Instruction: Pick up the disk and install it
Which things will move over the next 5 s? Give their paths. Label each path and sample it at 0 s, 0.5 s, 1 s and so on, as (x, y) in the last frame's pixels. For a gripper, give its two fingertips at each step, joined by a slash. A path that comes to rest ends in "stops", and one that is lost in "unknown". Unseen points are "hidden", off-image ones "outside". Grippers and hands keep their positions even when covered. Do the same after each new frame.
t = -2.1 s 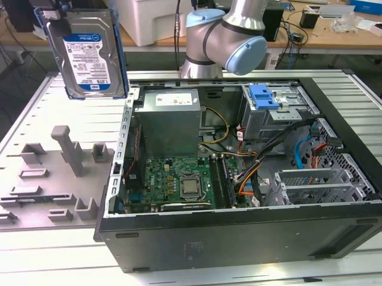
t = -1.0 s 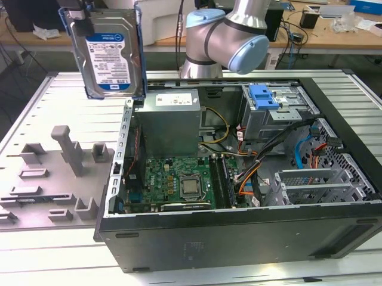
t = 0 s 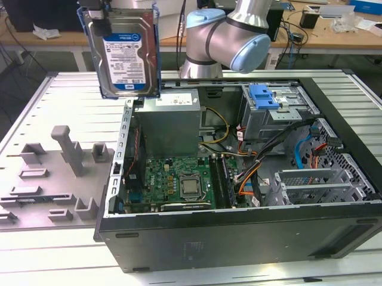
hard disk in blue caddy: (124, 53) (140, 52) (152, 52) (166, 52) (173, 52) (178, 52) (178, 52) (178, 54) (179, 56) (180, 59) (181, 62)
gripper: (109, 31)/(106, 37) (125, 31)/(122, 37) (136, 31)/(135, 37) (149, 31)/(148, 37) (159, 31)/(158, 37) (162, 31)/(162, 37) (162, 31)/(162, 37) (162, 32)/(162, 38) (162, 34)/(162, 40) (163, 36)/(163, 43) (165, 39)/(164, 46)

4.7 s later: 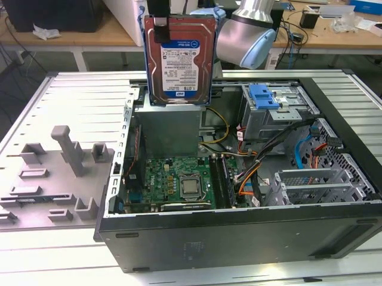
hard disk in blue caddy: (180, 60) (182, 64) (184, 70) (186, 76) (188, 83) (193, 89) (201, 94) (219, 96) (237, 98) (254, 99) (263, 100)
gripper: (164, 37)/(163, 44) (165, 41)/(165, 48) (167, 46)/(167, 53) (169, 51)/(169, 60) (170, 57)/(170, 66) (173, 66)/(173, 77) (185, 70)/(186, 80) (201, 71)/(203, 82) (218, 72)/(221, 83) (237, 73)/(241, 84) (250, 74)/(255, 85)

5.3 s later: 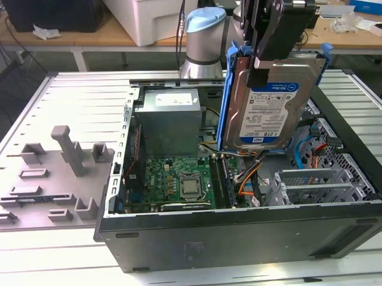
hard disk in blue caddy: (268, 100) (268, 100) (269, 100) (272, 100) (280, 100) (289, 101) (297, 102) (308, 105) (317, 108) (321, 112) (328, 115)
gripper: (250, 74)/(256, 85) (250, 74)/(256, 85) (251, 74)/(257, 85) (254, 73)/(260, 84) (264, 74)/(271, 86) (272, 75)/(279, 86) (280, 75)/(288, 87) (295, 77)/(304, 90) (299, 81)/(309, 93) (303, 86)/(313, 99) (312, 87)/(322, 100)

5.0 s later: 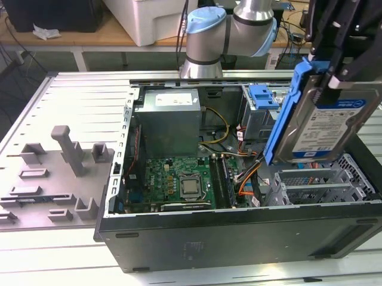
hard disk in blue caddy: (328, 115) (340, 115) (347, 115) (350, 115) (350, 114) stops
gripper: (312, 87)/(322, 100) (322, 87)/(334, 100) (335, 86)/(347, 100) (336, 86)/(348, 100) (336, 86)/(347, 99) stops

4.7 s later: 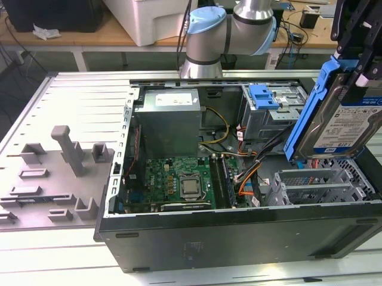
hard disk in blue caddy: (349, 112) (349, 112) (348, 113) (348, 114) (348, 115) (347, 117) (347, 118) stops
gripper: (335, 84)/(346, 97) (335, 84)/(346, 97) (335, 85)/(346, 98) (334, 86)/(346, 99) (334, 90)/(345, 103) (334, 90)/(345, 104) (333, 91)/(345, 104) stops

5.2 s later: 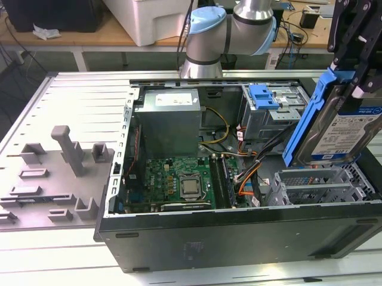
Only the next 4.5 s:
hard disk in blue caddy: (347, 120) (346, 121) (345, 122) (345, 123) (345, 124) (344, 124) (344, 125) (344, 126) (344, 127) (345, 129)
gripper: (332, 93)/(343, 107) (332, 94)/(343, 108) (331, 96)/(342, 109) (331, 96)/(342, 110) (330, 98)/(341, 112) (330, 99)/(340, 112) (330, 99)/(341, 113) (330, 100)/(341, 114) stops

